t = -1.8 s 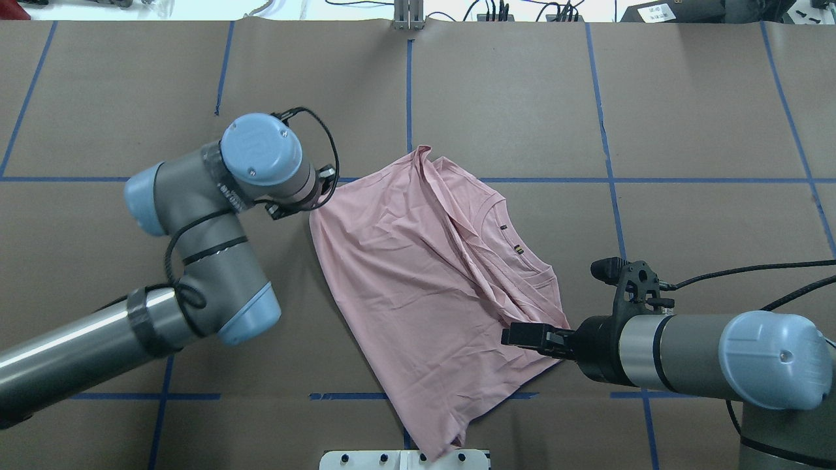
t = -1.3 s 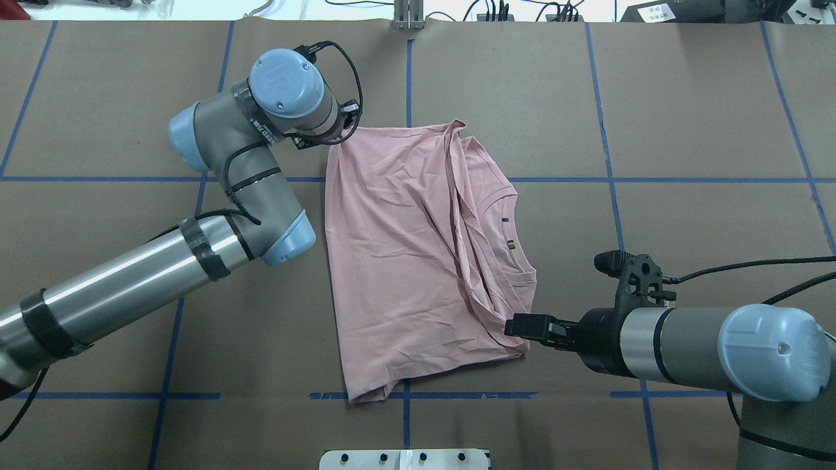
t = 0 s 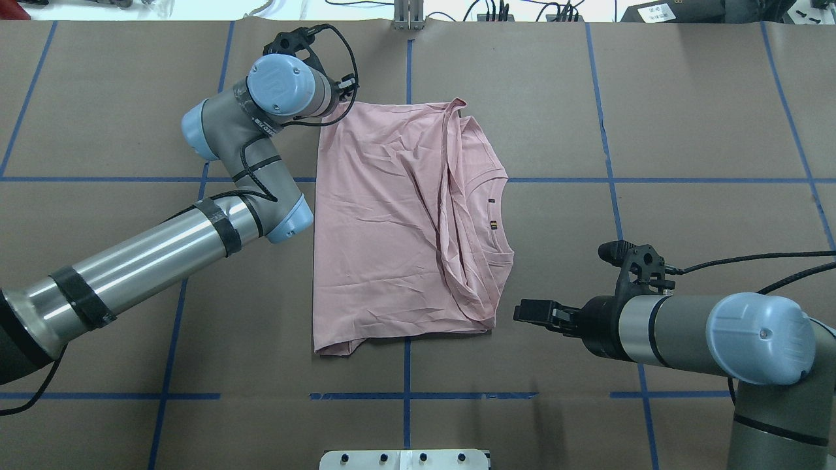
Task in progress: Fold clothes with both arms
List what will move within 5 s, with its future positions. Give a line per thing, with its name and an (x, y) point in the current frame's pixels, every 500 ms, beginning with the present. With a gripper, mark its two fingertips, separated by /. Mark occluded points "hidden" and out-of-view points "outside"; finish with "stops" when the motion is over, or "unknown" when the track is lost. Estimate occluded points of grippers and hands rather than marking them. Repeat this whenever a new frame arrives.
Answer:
robot's left gripper: (329, 104)/(343, 98) (289, 137)/(330, 117) (278, 256)/(318, 222) (310, 359)/(344, 318) (313, 372)/(346, 331) (310, 357)/(340, 319) (313, 358)/(338, 326) (321, 351)/(334, 335) (330, 344)/(331, 343) (328, 333)/(329, 332) (328, 329)/(328, 328)
robot's right gripper: (517, 314)/(562, 328) (507, 308)/(556, 323) (488, 304)/(538, 319) (487, 302)/(537, 317) (487, 301)/(537, 317) (487, 300)/(537, 316) (487, 301)/(537, 316) (487, 301)/(537, 316) (488, 302)/(538, 317) (474, 299)/(521, 321) (453, 294)/(496, 321)

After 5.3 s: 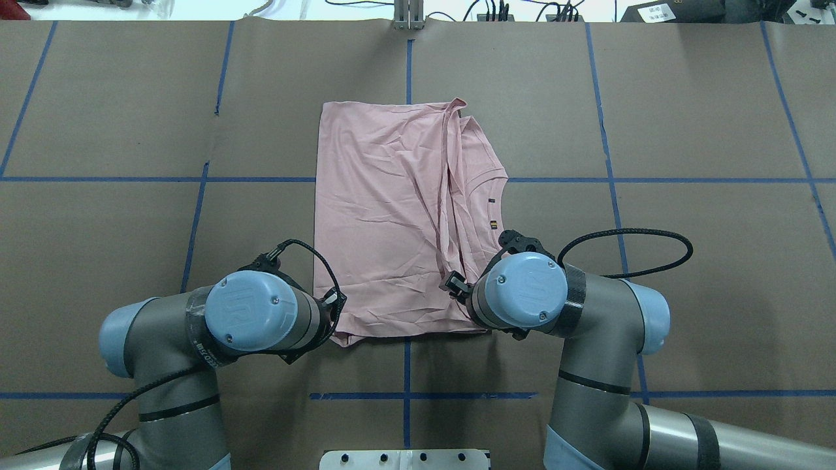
pink shirt: (402, 226) (402, 226) (402, 226) (402, 226) (402, 226) (402, 226) (401, 232) (392, 268) (391, 270) (394, 249) (396, 237)
robot's left gripper: (328, 328)/(328, 327) (327, 327)/(328, 326) (330, 327)/(330, 326) (330, 327)/(330, 326) (330, 327)/(331, 327) (331, 327)/(332, 327) (333, 337)/(333, 336) (332, 400)/(333, 399) (322, 374)/(323, 373) (311, 275)/(312, 274) (312, 242)/(313, 241)
robot's right gripper: (456, 296)/(498, 324) (453, 298)/(494, 325) (452, 302)/(492, 329) (453, 306)/(488, 329) (455, 305)/(481, 323) (462, 308)/(469, 313) (459, 309)/(462, 312) (460, 349)/(463, 351) (456, 338)/(459, 340) (449, 265)/(452, 267) (432, 211)/(435, 213)

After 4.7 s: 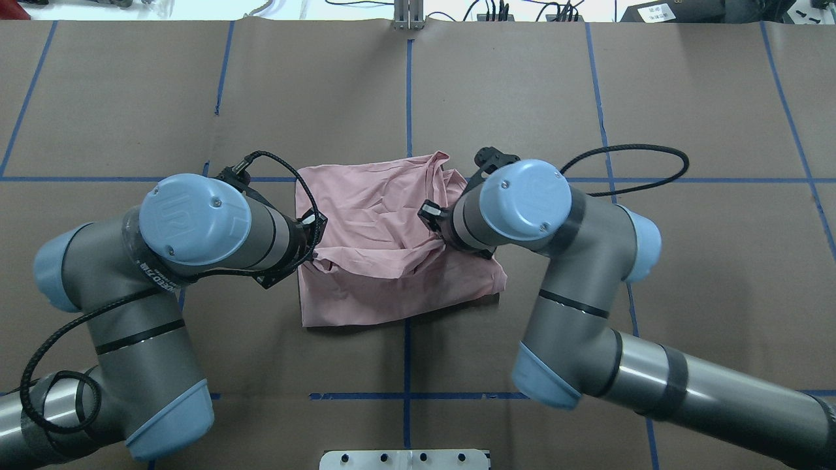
pink shirt: (396, 244) (395, 229) (393, 207) stops
robot's left gripper: (311, 254)/(312, 253) (317, 236)/(317, 235) (302, 163)/(303, 162) (253, 120)/(280, 94) (216, 105)/(257, 75) (77, 44)/(137, 32) outside outside outside outside outside
robot's right gripper: (440, 236)/(443, 238) (433, 197)/(436, 198) (433, 140)/(440, 145) (434, 70)/(468, 95) (488, 36)/(530, 58) (673, 35)/(727, 34) outside outside outside outside outside

